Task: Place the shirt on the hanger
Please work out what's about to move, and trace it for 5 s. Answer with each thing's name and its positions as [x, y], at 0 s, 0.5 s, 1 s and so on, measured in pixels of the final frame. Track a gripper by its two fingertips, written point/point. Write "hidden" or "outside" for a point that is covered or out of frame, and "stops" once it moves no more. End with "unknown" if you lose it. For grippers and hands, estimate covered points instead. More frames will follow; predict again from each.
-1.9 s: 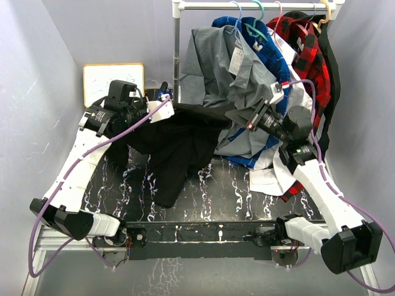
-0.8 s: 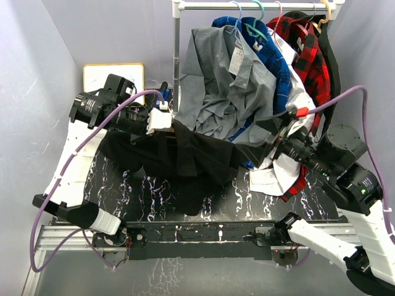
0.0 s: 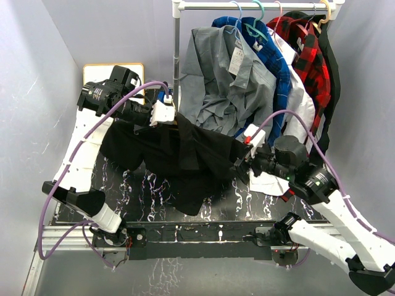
black shirt: [176, 157] [175, 157] [178, 155] [187, 148] [190, 152] [189, 157] [189, 157] [189, 158] [190, 159] [191, 160] [195, 157]
yellow wooden hanger: [173, 126] [173, 126] [175, 128] [178, 121] [177, 121] [177, 124] [178, 124] [181, 125] [185, 126] [188, 127] [211, 126]
robot's left gripper: [163, 129]/[163, 131] [163, 129]/[163, 131] [163, 129]/[163, 131] [165, 124]/[165, 126] [168, 121]/[167, 123] [167, 123]/[167, 125] [170, 125]/[170, 127] [174, 122]/[173, 124] [178, 125]/[178, 127] [179, 127]/[179, 129] [181, 108]/[182, 134]
robot's right gripper: [229, 168]/[243, 149] [227, 161]/[229, 159] [247, 139]/[248, 138] [265, 111]/[266, 110] [265, 133]/[288, 117] [241, 132]/[263, 106] [214, 136]/[223, 113] [209, 135]/[212, 125] [197, 133]/[199, 123] [198, 138]/[201, 129] [207, 132]/[212, 125]

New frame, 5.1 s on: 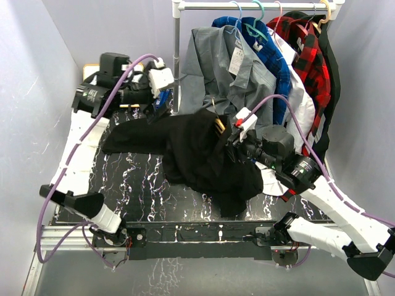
black shirt: [196, 155] [200, 158] [205, 145] [207, 130] [205, 144] [206, 151] stops
yellow wooden hanger: [218, 126] [225, 126] [218, 87] hidden [199, 121] [203, 145] [204, 150] stops
robot's left gripper: [165, 88]/[173, 114] [133, 76]/[154, 94] [93, 67]/[122, 75] [80, 75]/[110, 80] [86, 84]/[112, 87] [148, 116]/[160, 124] [169, 157]/[171, 169] [179, 156]/[174, 169] [187, 154]/[182, 161] [190, 158]/[185, 165] [189, 158]/[184, 166]
robot's right gripper: [220, 145]/[226, 139] [226, 146]/[232, 141] [216, 105]/[223, 101] [222, 47]/[223, 46] [221, 78]/[222, 78] [226, 120]/[227, 119] [227, 125]/[228, 125] [228, 127]/[229, 126] stops

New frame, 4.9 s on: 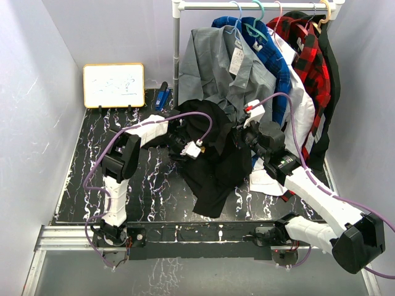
yellow wooden hanger: [204, 150] [204, 150] [205, 148] [205, 147] [205, 146] [204, 147] [204, 150] [204, 151] [205, 152] [206, 149] [209, 143]
robot's left gripper: [189, 159]/[185, 165] [186, 161]/[185, 162] [184, 153]/[183, 154] [180, 144]/[180, 145] [183, 139]/[182, 140] [183, 141]/[182, 142] [156, 170]/[149, 190] [177, 134]/[170, 153] [188, 145]/[178, 159] [184, 154]/[183, 156] [194, 134]/[193, 136]
robot's right gripper: [229, 128]/[230, 128] [229, 128]/[230, 128] [228, 129]/[229, 129] [220, 141]/[221, 140] [208, 160]/[222, 149] [215, 166]/[221, 161] [218, 164]/[220, 162] [218, 163]/[220, 162] [218, 164]/[221, 163] [218, 164]/[220, 162] [209, 149]/[226, 141]

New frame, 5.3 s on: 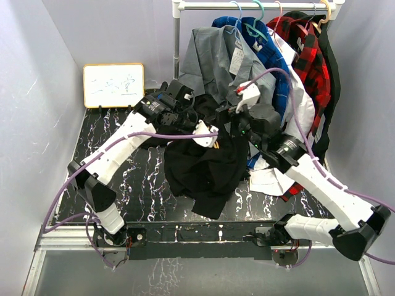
black shirt: [201, 155] [199, 159] [200, 162] [199, 163] stops
yellow wooden hanger: [214, 142] [203, 152] hidden [192, 169] [192, 168] hidden [186, 168] [182, 177] stops
robot's left gripper: [201, 124]/[201, 125] [190, 134]/[189, 135] [177, 152]/[177, 153] [170, 158]/[169, 159] [170, 153]/[170, 154] [172, 147]/[172, 149] [167, 157]/[167, 159] [156, 178]/[156, 179] [155, 180]/[155, 181] [156, 179]/[156, 180] [158, 173]/[158, 174]
robot's right gripper: [212, 120]/[236, 112] [227, 143]/[236, 148] [212, 132]/[219, 139] [198, 152]/[207, 155] [200, 162]/[204, 162] [193, 150]/[194, 151] [193, 155]/[203, 155] [189, 161]/[199, 162] [194, 169]/[205, 168] [197, 172]/[199, 171] [194, 168]/[194, 168]

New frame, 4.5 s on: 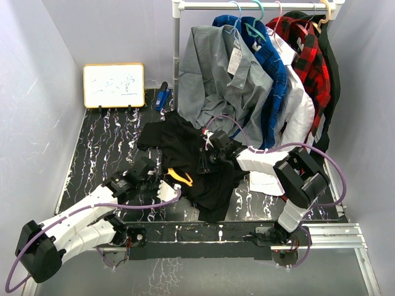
yellow wooden hanger: [182, 177] [183, 176] [195, 159] hidden hidden hidden hidden hidden hidden hidden hidden
robot's left gripper: [156, 179]/[156, 180] [158, 173]/[158, 174] [174, 150]/[174, 151] [191, 131]/[191, 132] [195, 144]/[194, 145] [192, 144]/[192, 146] [193, 146]/[192, 147] [196, 150]/[196, 151] [198, 147]/[198, 148] [198, 144]/[198, 145] [198, 140]/[197, 141]
robot's right gripper: [197, 172]/[199, 172] [193, 166]/[194, 166] [190, 160]/[191, 160] [192, 141]/[196, 141] [202, 126]/[215, 126] [190, 134]/[207, 132] [187, 137]/[188, 137] [187, 123]/[188, 123] [182, 119]/[202, 118] [222, 142]/[243, 134] [218, 166]/[233, 153]

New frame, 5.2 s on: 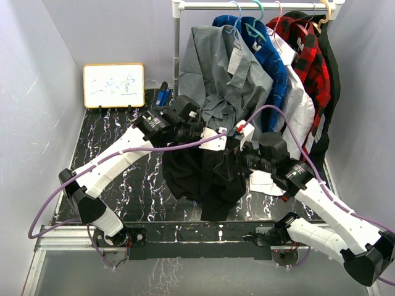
black shirt: [201, 163] [201, 162] [202, 162] [202, 162] [202, 162] [202, 162] [202, 162] [201, 161] [200, 158] [200, 152] [202, 155]
yellow wooden hanger: hidden hidden hidden hidden hidden hidden hidden [202, 141] [204, 132] [207, 114] [211, 118]
robot's left gripper: [200, 138]/[199, 139] [202, 133]/[201, 134] [201, 132]/[201, 133] [205, 132]/[205, 133] [201, 128]/[201, 129] [201, 128]/[201, 130] [201, 129]/[201, 130] [201, 129]/[201, 130] [203, 114]/[203, 115] [203, 60]/[210, 93] [147, 38]/[172, 59]
robot's right gripper: [213, 169]/[228, 156] [206, 168]/[218, 158] [208, 163]/[223, 152] [213, 181]/[227, 164] [218, 166]/[235, 146] [214, 163]/[231, 145] [213, 155]/[224, 145] [216, 153]/[217, 152] [215, 142]/[217, 141] [220, 126]/[221, 125] [226, 134]/[228, 133]

